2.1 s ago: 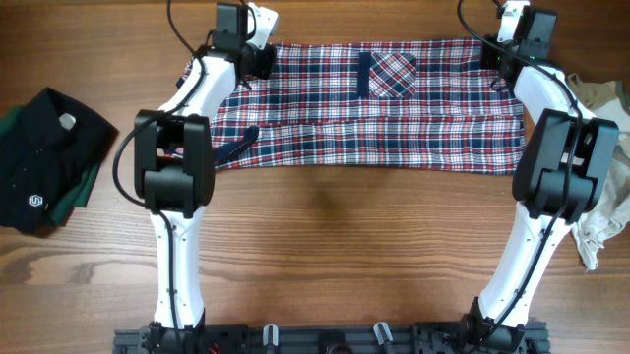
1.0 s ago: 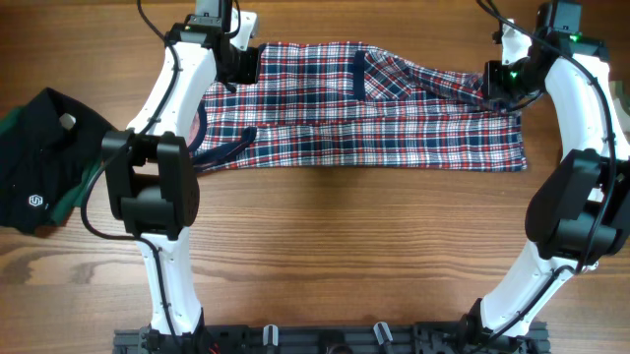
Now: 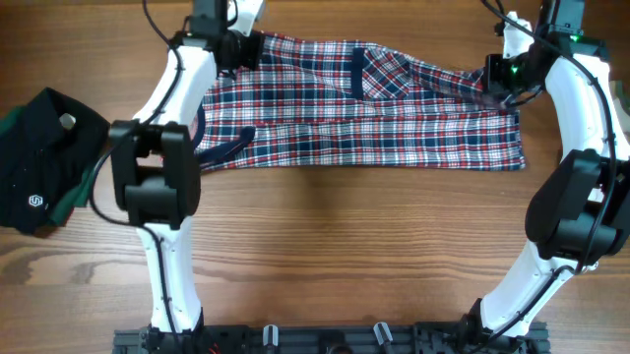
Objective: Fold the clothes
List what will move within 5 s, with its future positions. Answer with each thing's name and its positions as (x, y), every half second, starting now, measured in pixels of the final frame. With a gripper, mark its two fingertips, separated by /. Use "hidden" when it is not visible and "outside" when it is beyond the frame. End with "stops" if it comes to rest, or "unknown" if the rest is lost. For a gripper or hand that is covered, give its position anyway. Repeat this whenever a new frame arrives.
plaid sleeveless shirt: (348, 108) (348, 119) (348, 127) stops
robot's left gripper: (259, 44)/(259, 44) (251, 80)/(251, 80) (251, 91)/(251, 91) (254, 93)/(254, 93) (257, 87)/(257, 87) (252, 86)/(252, 86) (230, 115)/(253, 121) (171, 75)/(204, 61) (199, 82)/(208, 76) (181, 82)/(187, 79) (183, 80)/(203, 70)
robot's right gripper: (483, 80)/(483, 80) (477, 115)/(477, 115) (479, 144)/(480, 144) (477, 125)/(500, 125) (458, 117)/(468, 119) (458, 138)/(459, 138) stops

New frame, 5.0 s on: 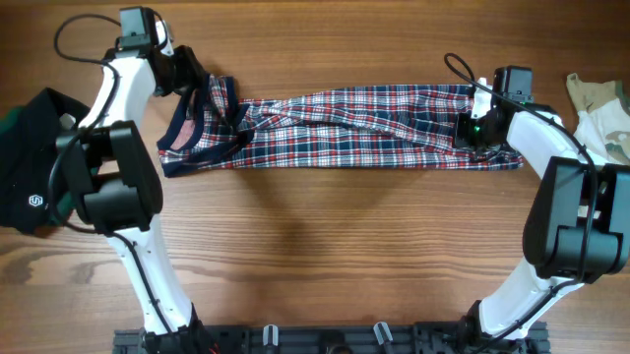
robot's left gripper: (183, 80)/(203, 70) (194, 70)/(211, 62) (194, 74)/(211, 67) (204, 78)/(204, 78) (166, 93)/(178, 87) (197, 55)/(222, 53) (184, 75)/(204, 76) (189, 73)/(199, 74) (193, 75)/(193, 75) (179, 98)/(179, 98) (168, 128)/(168, 128)

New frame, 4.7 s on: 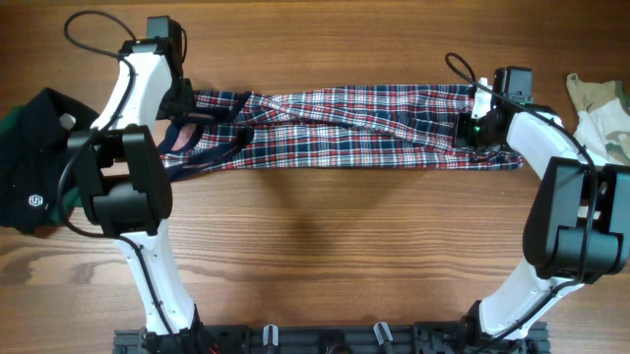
robot's left gripper: (168, 116)/(168, 116) (137, 127)/(175, 117) (239, 97)/(267, 96) (233, 104)/(257, 108) (246, 126)/(246, 126) (247, 135)/(254, 135) (261, 154)/(276, 155) (226, 133)/(257, 133) (184, 133)/(217, 119) (196, 125)/(202, 123) (164, 111)/(190, 105)
robot's right gripper: (458, 138)/(458, 138) (458, 138)/(459, 138) (458, 138)/(459, 138) (458, 138)/(459, 138) (458, 138)/(459, 138) (458, 138)/(459, 138) (458, 138)/(459, 138) (473, 135)/(480, 136) stops

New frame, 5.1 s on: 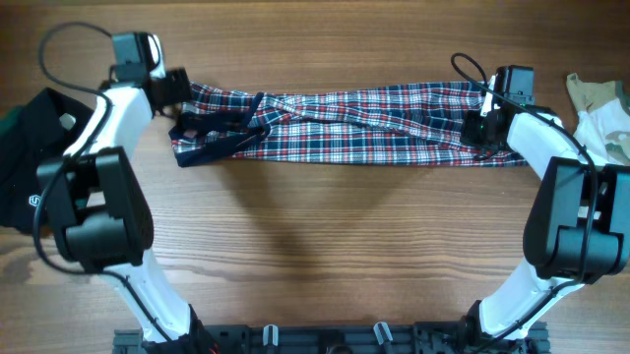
plaid sleeveless shirt: (349, 125) (349, 125) (351, 126) (351, 126) (352, 128) (344, 128) (334, 127) (332, 127) (332, 127) (332, 127) (361, 122)
robot's left gripper: (154, 92)/(185, 85) (256, 85)/(288, 95) (260, 127)/(263, 128) (241, 133)/(264, 142) (275, 107)/(284, 109) (268, 126)/(279, 129) (211, 79)/(256, 77) (130, 117)/(171, 95) (152, 107)/(193, 89) stops
robot's right gripper: (473, 134)/(478, 135) (472, 134)/(478, 135) (472, 134)/(478, 135) (471, 134)/(479, 135) (471, 134)/(479, 135) (479, 125)/(490, 126) (464, 78)/(502, 78) (441, 90)/(485, 96) (483, 105)/(526, 109) (463, 117)/(482, 118) (511, 117)/(512, 118)

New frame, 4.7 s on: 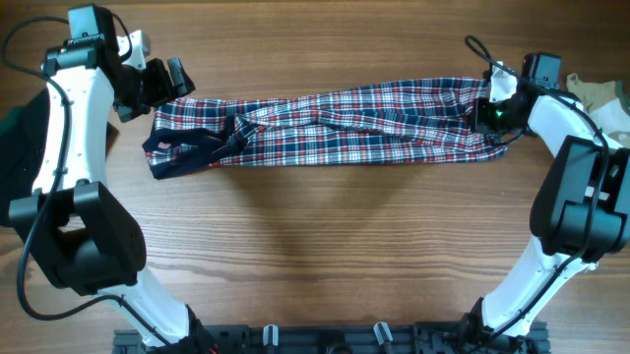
plaid sleeveless shirt: (332, 127) (375, 119) (383, 117) (340, 123) (328, 124) stops
robot's left gripper: (152, 106)/(193, 89) (152, 106)/(193, 89) (152, 106)/(193, 89) (152, 106)/(193, 89) (152, 106)/(193, 89) (152, 106)/(193, 89) (126, 106)/(172, 91) (166, 106)/(206, 88) (213, 166)/(255, 153) (209, 162)/(252, 163) (199, 151)/(243, 157)
robot's right gripper: (470, 119)/(471, 119) (547, 113)/(549, 113) (443, 79)/(446, 78) (378, 108)/(380, 107) (340, 99)/(366, 89) (337, 86)/(369, 75) (340, 101)/(374, 89) (370, 120)/(406, 112) (360, 119)/(398, 110) stops

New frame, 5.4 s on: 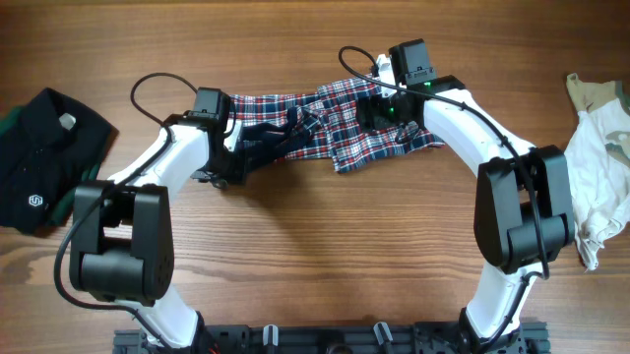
plaid sleeveless shirt: (326, 126) (326, 126) (327, 125) (327, 125) (326, 125) (326, 125) (326, 125) (326, 125) (326, 125) (322, 124) (300, 122)
robot's left gripper: (219, 176)/(242, 178) (227, 152)/(227, 152) (234, 137)/(234, 137) (230, 125)/(238, 125) (238, 160)/(252, 164) (231, 156)/(242, 159) (233, 165)/(233, 165) (214, 123)/(215, 123) (213, 149)/(245, 128) (230, 134)/(231, 132) (190, 120)/(190, 120)
robot's right gripper: (358, 117)/(396, 109) (357, 115)/(395, 107) (357, 116)/(395, 107) (357, 116)/(395, 107) (356, 110)/(393, 101) (355, 113)/(390, 105) (355, 113)/(391, 105) (355, 113)/(391, 105) (355, 114)/(391, 106) (355, 115)/(391, 106) (338, 106)/(374, 94)

